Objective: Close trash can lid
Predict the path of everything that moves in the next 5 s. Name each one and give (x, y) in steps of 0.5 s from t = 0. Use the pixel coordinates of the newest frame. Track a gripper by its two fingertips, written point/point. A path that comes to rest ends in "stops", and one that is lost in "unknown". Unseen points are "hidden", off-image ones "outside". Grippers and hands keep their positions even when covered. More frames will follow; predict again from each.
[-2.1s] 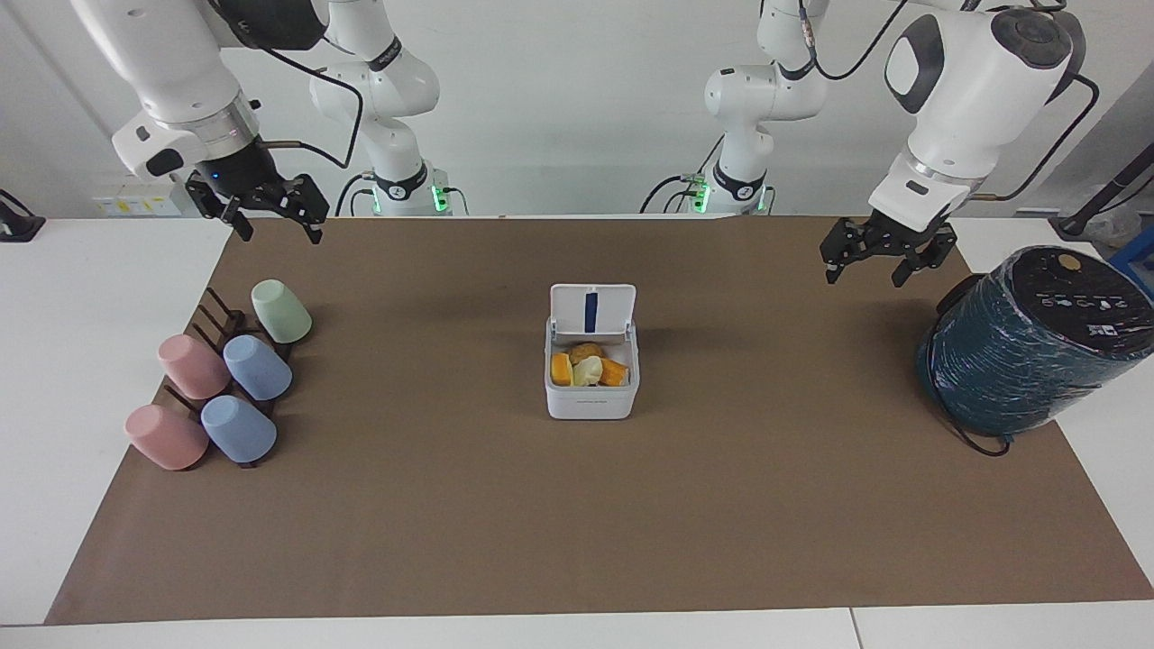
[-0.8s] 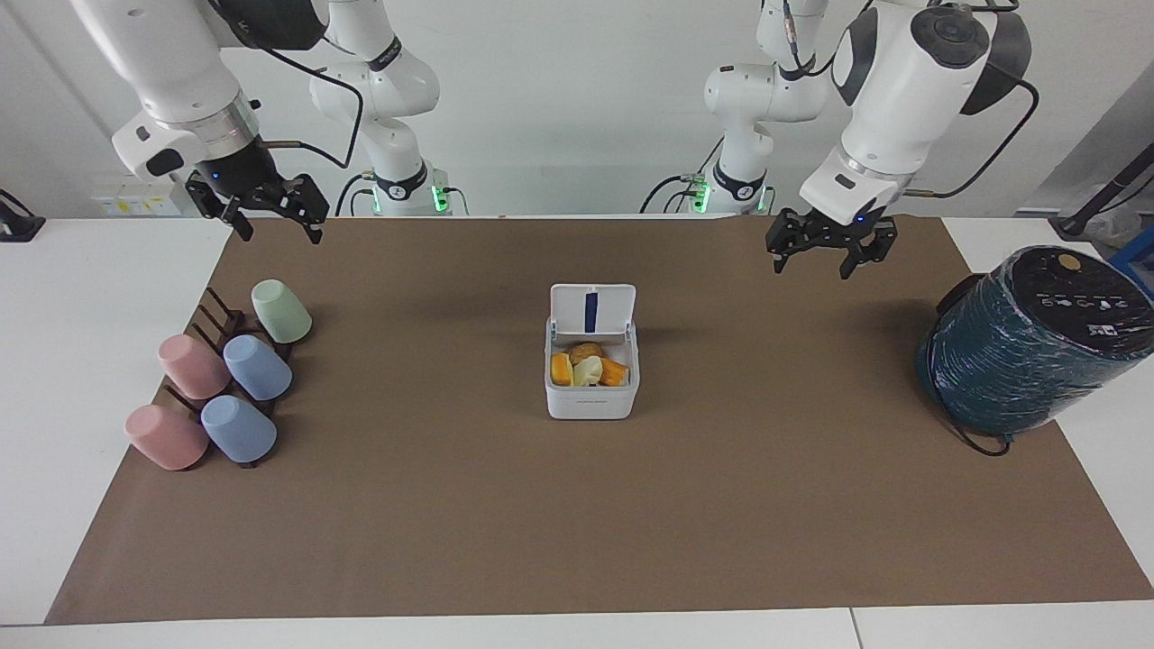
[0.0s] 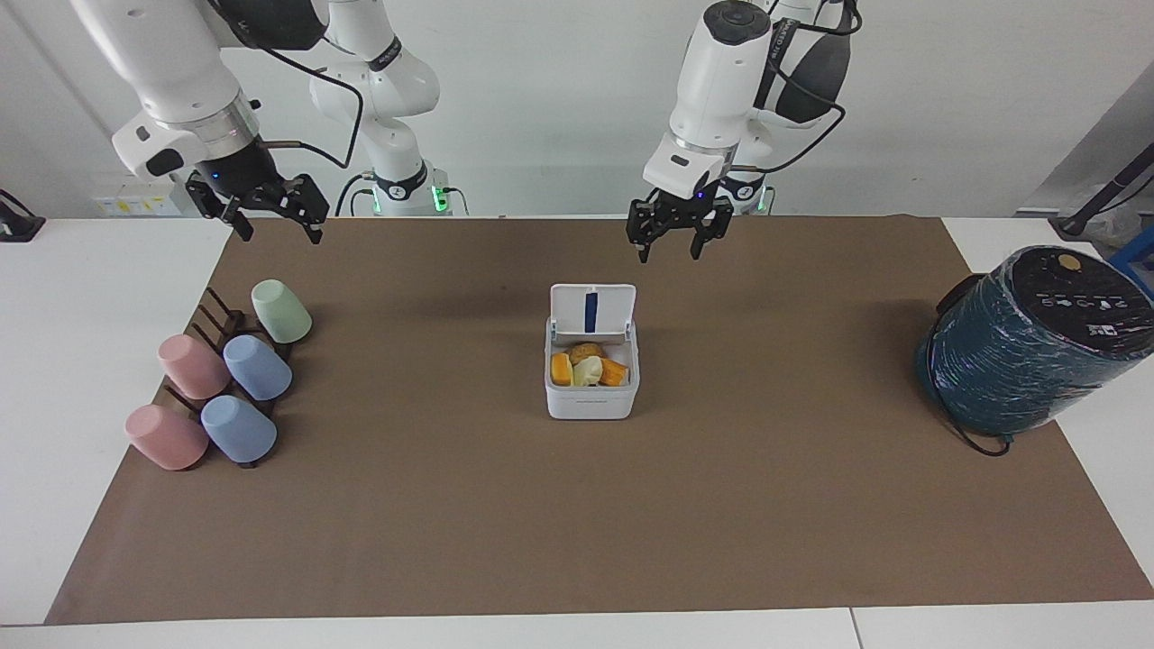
white trash can lid: (591, 310) (591, 310) (591, 310) (591, 311) (591, 313) (591, 321) (591, 324) (591, 328) (591, 331) (591, 344) (591, 351)
robot's left gripper: (645, 259)/(696, 255) (612, 256)/(627, 254) (604, 252)/(605, 252) (594, 272)/(595, 272) (587, 299)/(588, 298) (597, 318)/(597, 318) (599, 325)/(600, 325) (598, 332)/(599, 331) (597, 344)/(597, 344) (593, 364)/(594, 364) (590, 369)/(591, 369)

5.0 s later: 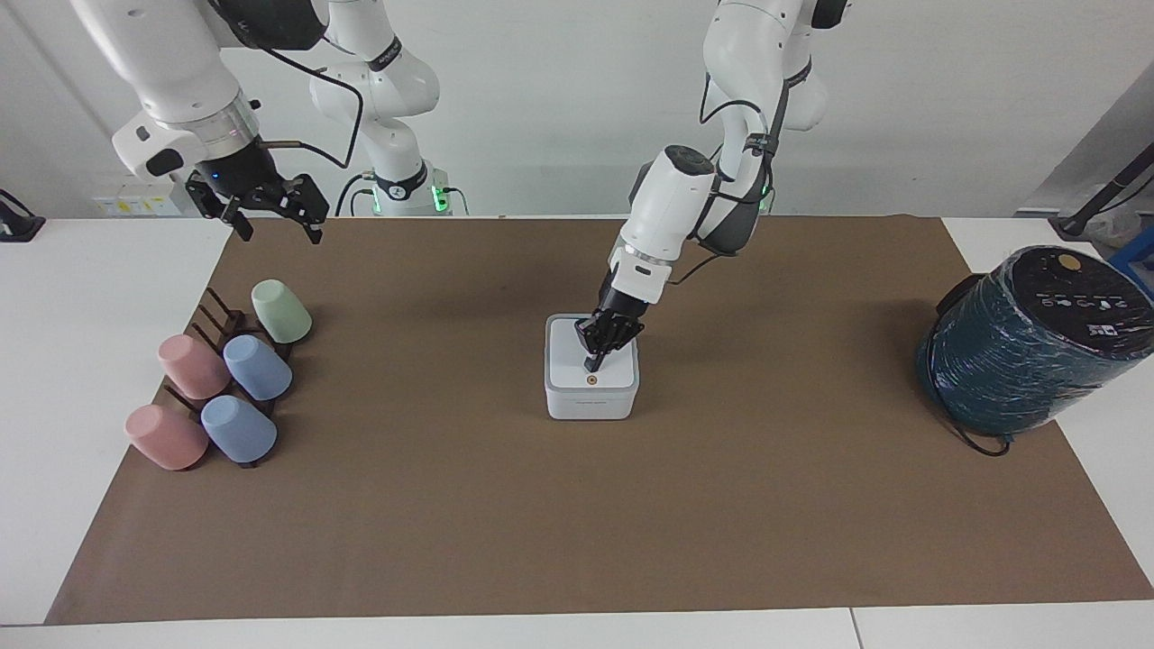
robot's left gripper: (590, 369)/(591, 369) (589, 371)/(589, 371) (586, 364)/(586, 364) (641, 345)/(642, 345) (725, 330)/(725, 330) (795, 301)/(796, 301) (815, 255)/(816, 255) (818, 231)/(819, 231) (845, 233)/(846, 233) (855, 237)/(856, 237) (853, 243)/(854, 243)

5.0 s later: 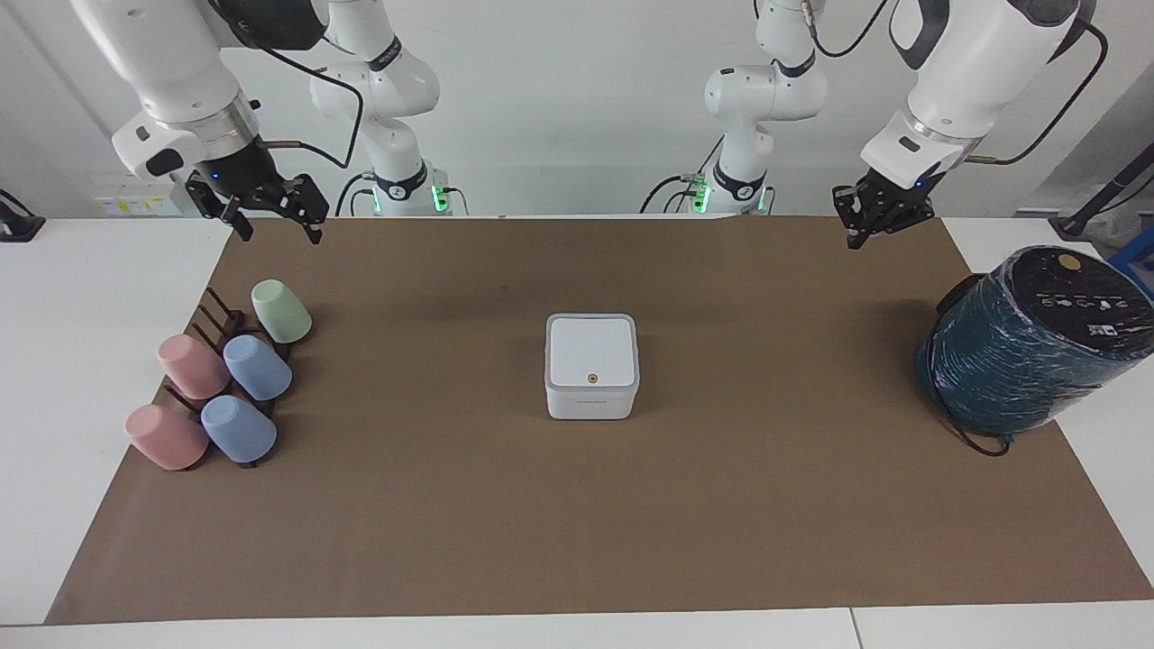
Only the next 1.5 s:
robot's left gripper: (853, 243)/(854, 243) (844, 244)/(846, 244) (818, 240)/(868, 246) (810, 237)/(873, 244)

